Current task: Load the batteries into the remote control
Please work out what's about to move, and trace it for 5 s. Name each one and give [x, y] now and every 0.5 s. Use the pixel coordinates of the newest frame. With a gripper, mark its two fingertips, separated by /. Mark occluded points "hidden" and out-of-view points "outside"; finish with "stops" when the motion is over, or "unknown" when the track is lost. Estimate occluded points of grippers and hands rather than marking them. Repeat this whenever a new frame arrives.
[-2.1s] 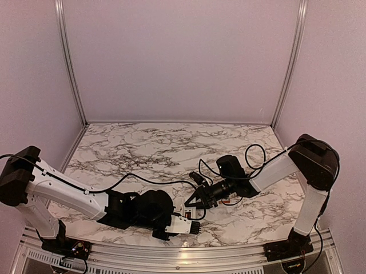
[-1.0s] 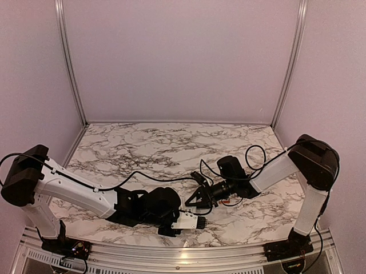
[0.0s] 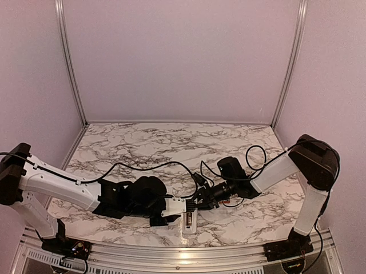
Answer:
white remote control: [190, 216] [187, 188] [196, 183] [196, 178] hidden [193, 172] [187, 176] [186, 176] [187, 175] [187, 175] [195, 175]
orange and black battery: [189, 219] [185, 193] [194, 187] hidden hidden [191, 177] [185, 181] [184, 181] [185, 180] [185, 180] [194, 181]
robot's left gripper: [179, 206]/[180, 216] [149, 173]/[169, 186] [145, 181]/[164, 186] [148, 181]/[166, 185] [148, 182]/[165, 186] [167, 185]/[173, 193] [176, 182]/[180, 189] [181, 182]/[185, 187] [184, 182]/[187, 186] [185, 181]/[189, 185] [178, 180]/[184, 185]
robot's right gripper: [187, 206]/[189, 207] [184, 180]/[186, 180] [191, 175]/[195, 174] [189, 175]/[192, 172] [192, 174]/[196, 171] [189, 165]/[192, 163] [181, 169]/[184, 168] [180, 169]/[182, 167] [181, 170]/[184, 168] [182, 168]/[185, 167] [190, 168]/[193, 165]

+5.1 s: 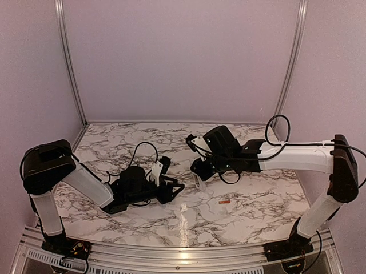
white remote control: [198, 175] [204, 168] [207, 163] [197, 168] [192, 169] [190, 166] [191, 165] [208, 167] [230, 169] [233, 173] [233, 175]
orange and black battery: [197, 181] [195, 192] [193, 200] stops
robot's left gripper: [177, 181]/[183, 186] [175, 183]/[184, 189] [175, 180]/[184, 188] [183, 180]/[188, 187] [190, 182]/[191, 185] [189, 176]/[190, 178] [191, 178]/[192, 179] [183, 168]/[188, 175] [192, 172]/[195, 187] [194, 196]/[192, 204] [195, 200]/[194, 204]
robot's right gripper: [192, 169]/[196, 167] [194, 179]/[198, 176] [202, 149]/[205, 147] [191, 161]/[193, 159] [189, 166]/[189, 163] [185, 162]/[187, 159] [184, 158]/[186, 157] [196, 150]/[197, 150] [226, 158]/[228, 159] [229, 164]/[231, 164] [229, 165]/[230, 166]

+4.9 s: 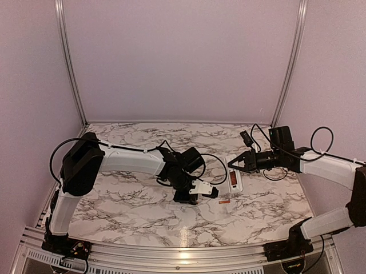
white remote control: [234, 174] [230, 179] [210, 197] [196, 210] [193, 214] [193, 215] [194, 217] [194, 215] [193, 210] [191, 202] [187, 193]
orange and black battery: [193, 201] [185, 207] hidden hidden hidden hidden hidden hidden [194, 210] [192, 205] [188, 196]
robot's left gripper: [195, 200]/[194, 204] [186, 206]/[186, 208] [188, 202]/[187, 205] [194, 219]/[193, 222] [195, 224]/[194, 227] [196, 226]/[195, 229] [195, 225]/[193, 229] [194, 223]/[189, 234] [193, 209]/[187, 227] [160, 174]/[174, 199] [160, 189]/[176, 200]
robot's right gripper: [229, 165]/[230, 165] [225, 170]/[226, 171] [201, 189]/[202, 190] [181, 206]/[183, 206] [178, 213]/[179, 213] [177, 214]/[178, 215] [178, 216]/[179, 216] [178, 217]/[179, 217] [179, 212]/[180, 213] [184, 187]/[186, 188] [180, 178]/[182, 179]

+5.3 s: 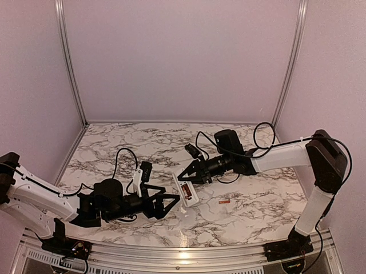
white remote control: [185, 188] [184, 190] [184, 191] [183, 191] [183, 190] [186, 189] [192, 182] [193, 180] [203, 175] [224, 156] [222, 161]
orange and black battery: [185, 191] [184, 193] [183, 194] [183, 194] [183, 193] [187, 192] [192, 185] [192, 187] [188, 201] [185, 211] hidden
robot's left gripper: [165, 190]/[179, 198] [173, 194]/[184, 199] [177, 195]/[186, 199] [178, 195]/[187, 199] [179, 195]/[185, 198] [178, 193]/[187, 196] [157, 181]/[169, 183] [144, 186]/[159, 186] [150, 186]/[166, 190] [185, 197]/[189, 209] [188, 216]/[189, 220]
robot's right gripper: [179, 179]/[180, 180] [176, 182]/[178, 183] [176, 182]/[178, 184] [176, 181]/[177, 183] [175, 181]/[177, 183] [176, 180]/[177, 182] [186, 173]/[188, 174] [186, 177]/[189, 175] [189, 175]/[192, 172] [215, 151]/[219, 150] [217, 157]/[220, 156]

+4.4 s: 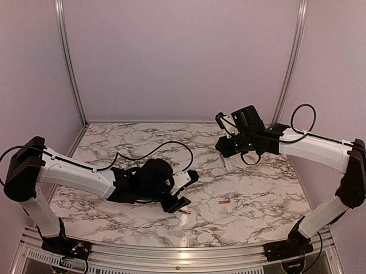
white remote control: [225, 155] [223, 160] [221, 166] [209, 185] [198, 204] [196, 212] [194, 214] stops
robot's left gripper: [183, 189]/[189, 202] [189, 215]/[189, 219] [187, 216]/[187, 218] [187, 204]/[187, 206] [200, 210]/[200, 213] [202, 218]/[202, 221] [202, 220]/[201, 223] [201, 220]/[200, 222] [200, 221]/[199, 224] [197, 224]/[195, 229] [198, 223]/[197, 226]
robot's right gripper: [216, 148]/[220, 147] [218, 157]/[221, 156] [215, 157]/[218, 157] [200, 175]/[202, 175] [184, 201]/[185, 202] [180, 206]/[181, 206] [178, 208]/[179, 208] [179, 209]/[180, 209] [179, 210]/[180, 211] stops

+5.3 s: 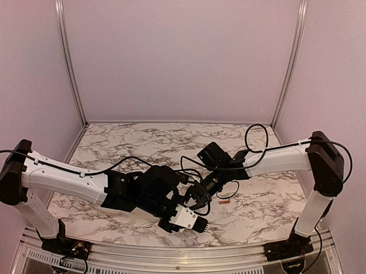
white remote control: [194, 215] [194, 215] [194, 215] [194, 215] [194, 215] [194, 212] [193, 206] [192, 201] [188, 187] stops
orange and black battery: hidden hidden hidden hidden hidden hidden hidden [194, 203] [189, 191] [186, 188] [186, 188]
robot's left gripper: [198, 223]/[196, 226] [196, 223]/[195, 226] [195, 223]/[194, 225] [195, 222]/[194, 226] [192, 220]/[189, 226] [192, 216]/[187, 227] [189, 212]/[183, 226] [156, 155]/[171, 183] [158, 181]/[173, 191] [172, 188]/[186, 195] [179, 187]/[190, 192]
robot's right gripper: [179, 212]/[180, 212] [179, 212]/[180, 212] [178, 212]/[180, 212] [179, 212]/[181, 212] [180, 212]/[181, 212] [180, 211]/[181, 211] [180, 211]/[181, 211] [183, 194]/[184, 196] [181, 178]/[182, 180] stops

